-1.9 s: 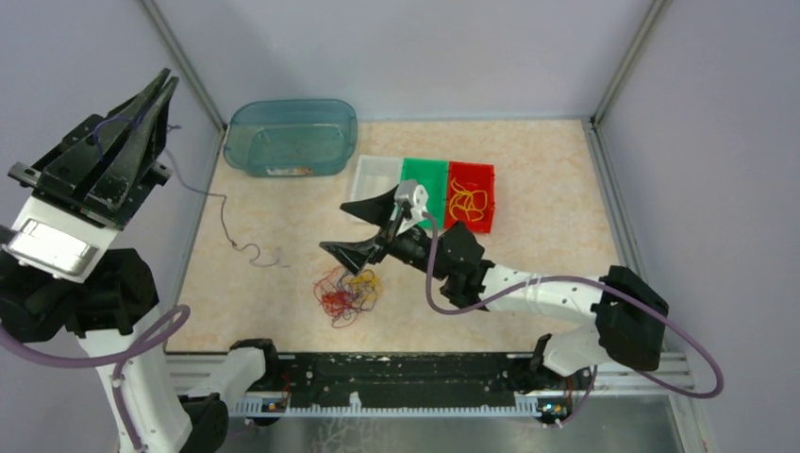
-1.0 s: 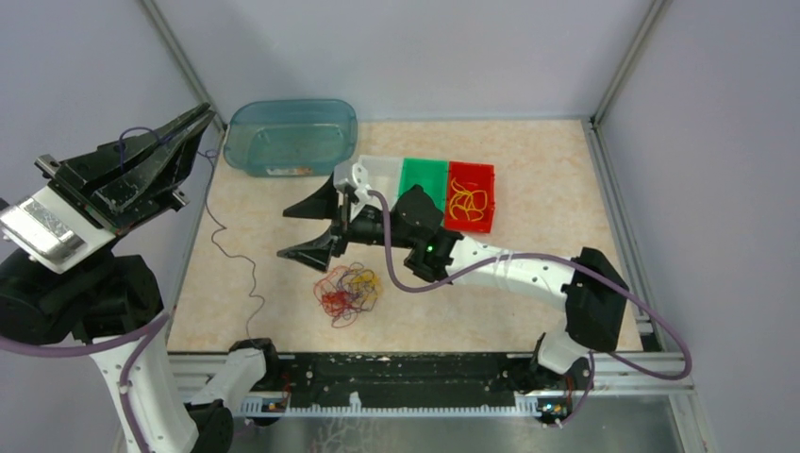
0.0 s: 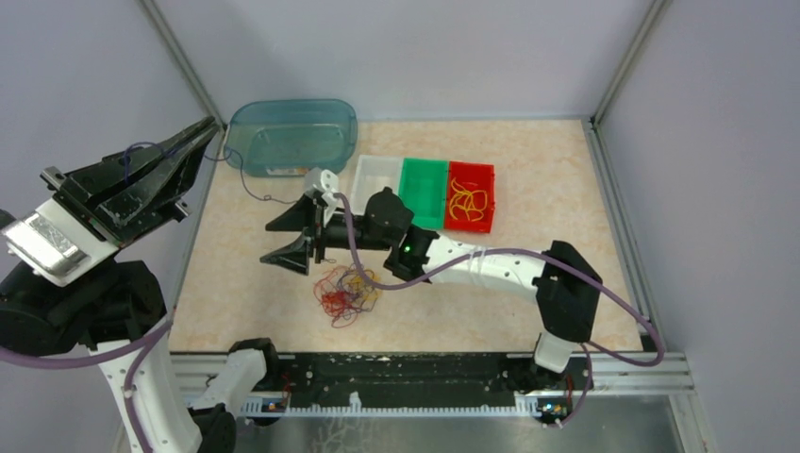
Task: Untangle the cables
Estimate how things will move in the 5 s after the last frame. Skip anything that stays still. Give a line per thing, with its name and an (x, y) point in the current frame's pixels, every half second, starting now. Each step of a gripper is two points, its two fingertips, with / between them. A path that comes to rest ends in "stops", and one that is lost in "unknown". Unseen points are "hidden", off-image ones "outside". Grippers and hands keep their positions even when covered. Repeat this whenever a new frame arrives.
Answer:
thin purple cable: (234, 173) (230, 178) (230, 177) (236, 185) (255, 211) (305, 206) (355, 201) (369, 191) (371, 178) (372, 181) (372, 189)
robot's left gripper: (210, 115)/(210, 115) (224, 102)/(224, 102) (224, 105)/(224, 105) (226, 111)/(226, 111) (233, 113)/(233, 113) (237, 114)/(239, 116) (274, 145)/(299, 173) (274, 163)/(300, 187) stops
robot's right gripper: (259, 259)/(264, 229) (281, 263)/(277, 230) (258, 262)/(260, 237) (279, 262)/(283, 232) (265, 255)/(266, 225) (261, 237)/(261, 236) (325, 135)/(326, 135) (340, 116)/(341, 116) (347, 106)/(348, 105) (350, 117)/(351, 117) (366, 149)/(368, 148)

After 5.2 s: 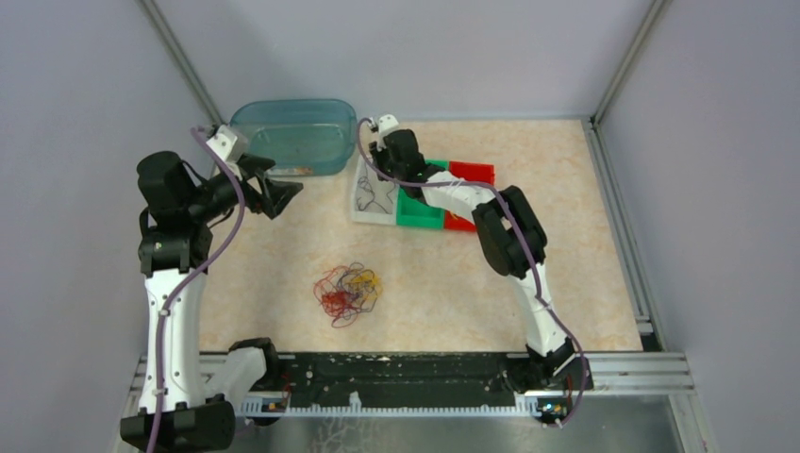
thin purple cable: (354, 288) (354, 288) (354, 288) (354, 288) (354, 288) (354, 288) (354, 288) (354, 288) (353, 288) (350, 281) (342, 256)
thin yellow cable: (364, 285) (364, 285) (364, 285) (364, 285) (364, 285) (364, 285) (364, 285) (364, 285) (363, 286) (360, 283) (353, 265)
robot's left gripper: (274, 162)/(301, 183) (273, 159)/(300, 180) (273, 157)/(300, 178) (273, 157)/(300, 178) (273, 157)/(300, 178) (274, 157)/(301, 179) (277, 161)/(303, 183) (278, 163)/(303, 185) (280, 166)/(304, 189) (280, 166)/(304, 189) (289, 176)/(309, 201)
robot's right gripper: (374, 166)/(379, 163) (377, 167)/(393, 160) (363, 141)/(374, 136) (373, 168)/(377, 167) (377, 183)/(381, 181) (353, 165)/(370, 156) (350, 239)/(363, 225) (339, 278)/(346, 266) (343, 282)/(347, 273) (340, 268)/(340, 268) (336, 222)/(337, 221)

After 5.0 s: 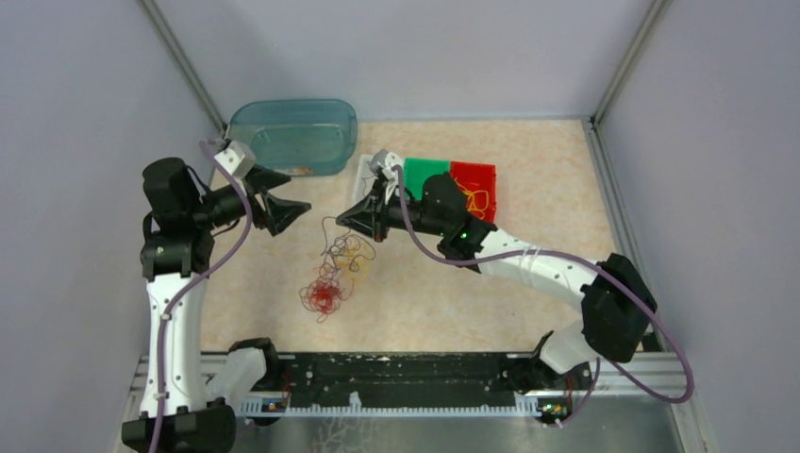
thin purple cable: (341, 254) (341, 255) (336, 252) (325, 240) (316, 230) (307, 205) (249, 123) (251, 118) (281, 139) (298, 164) (305, 166)
thin yellow cable: (352, 264) (353, 268) (350, 267) (342, 262) (336, 258) (335, 265) (339, 267) (339, 267) (350, 267) (363, 268) (366, 270)
robot's left gripper: (290, 178)/(309, 203) (312, 206)/(322, 233) (328, 223)/(328, 223) (318, 196)/(318, 196) (313, 182)/(313, 182) (283, 135)/(283, 135) (197, 45)/(197, 45) (221, 55)/(221, 55) (258, 88)/(258, 88) (266, 96)/(266, 96) (275, 102)/(275, 102)
robot's right gripper: (336, 220)/(336, 220) (330, 221)/(330, 220) (328, 224)/(328, 223) (330, 241)/(337, 220) (307, 258)/(314, 242) (324, 271)/(332, 259) (338, 280)/(347, 268) (329, 259)/(339, 238) (339, 251)/(349, 229) (354, 271)/(374, 254) (382, 240)/(404, 218)

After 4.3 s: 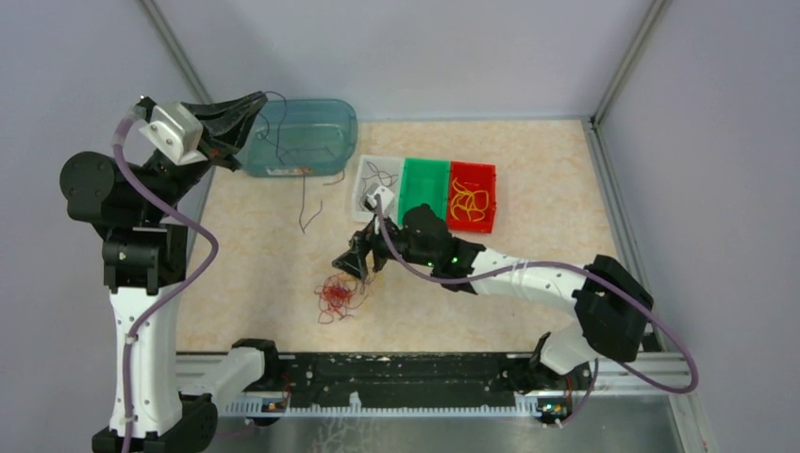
thin purple cable: (294, 163) (302, 165) (310, 167) (319, 172) (317, 181) (373, 175) (375, 179) (377, 183) (380, 189) stops
robot's left gripper: (263, 92)/(263, 92) (268, 97)/(268, 97) (295, 118)/(295, 118) (307, 133)/(307, 133) (306, 142)/(308, 145) (288, 136)/(318, 161) (284, 144)/(316, 170) (284, 147)/(316, 173) (281, 145)/(314, 171) (280, 143)/(314, 168) (294, 155)/(323, 180)
robot's right gripper: (333, 261)/(349, 242) (374, 268)/(395, 251) (356, 202)/(378, 171) (308, 203)/(320, 171) (311, 172)/(312, 171) (356, 138)/(357, 137) (368, 150)/(368, 149) (380, 155)/(381, 155) (379, 170)/(388, 165) (375, 156)/(392, 148) (376, 245)/(393, 231)

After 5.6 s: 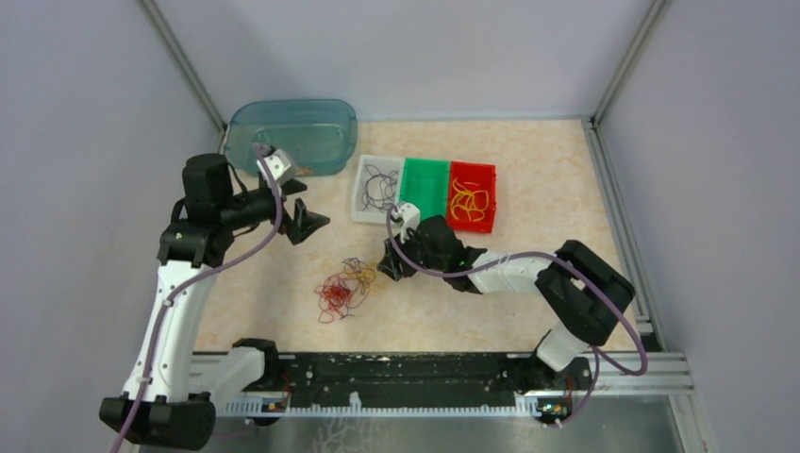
thin yellow cable: (371, 273) (371, 273) (371, 273) (371, 273) (377, 273) (387, 277) (379, 277) (342, 261) (329, 274) (337, 261) (322, 231)
robot's left gripper: (308, 187)/(329, 217) (315, 212)/(332, 240) (336, 234)/(349, 260) (347, 229)/(359, 255) (347, 252)/(356, 274) (344, 266)/(346, 270) (319, 208)/(329, 228) (327, 210)/(330, 234) (329, 229)/(331, 246) (329, 224)/(329, 224) (311, 187)/(311, 187)
robot's right gripper: (377, 267)/(388, 258) (380, 271)/(392, 262) (392, 276)/(394, 274) (384, 275)/(391, 271) (400, 273)/(400, 272) (415, 265)/(416, 264) (396, 238)/(396, 238) (338, 224)/(338, 223) (320, 237)/(320, 237) (316, 236)/(320, 223) (361, 245)/(375, 223)

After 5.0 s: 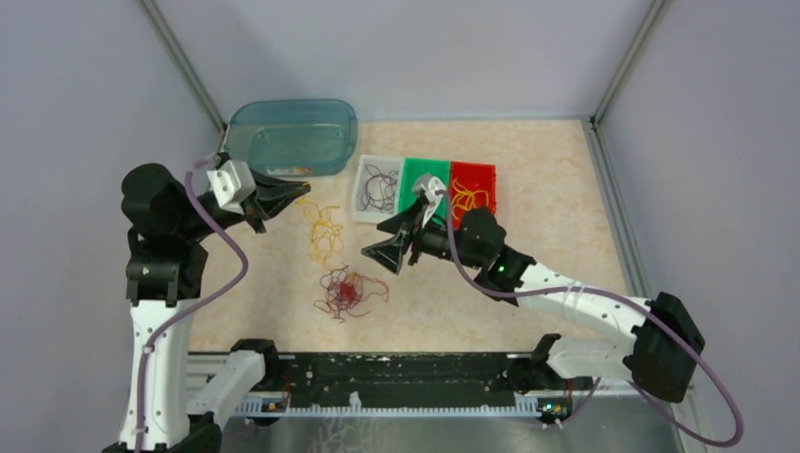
thin yellow cable: (321, 229) (318, 224) (313, 227) (308, 230) (303, 233) (309, 235) (316, 228) (298, 211) (243, 177) (239, 189) (328, 215)
robot's left gripper: (310, 186)/(310, 186) (302, 179)/(302, 179) (300, 178)/(300, 178) (301, 181)/(301, 181) (302, 185)/(302, 185) (305, 183)/(305, 183) (300, 174)/(300, 174) (260, 127)/(260, 127) (152, 49)/(152, 49) (214, 85)/(214, 85) (270, 132)/(270, 132)
robot's right gripper: (362, 248)/(376, 226) (333, 272)/(345, 249) (337, 274)/(346, 246) (347, 248)/(359, 218) (316, 228)/(326, 204) (298, 243)/(302, 230) (326, 257)/(329, 251) (360, 268)/(364, 263) (379, 267)/(382, 264) (337, 239)/(353, 214) (289, 231)/(301, 195)

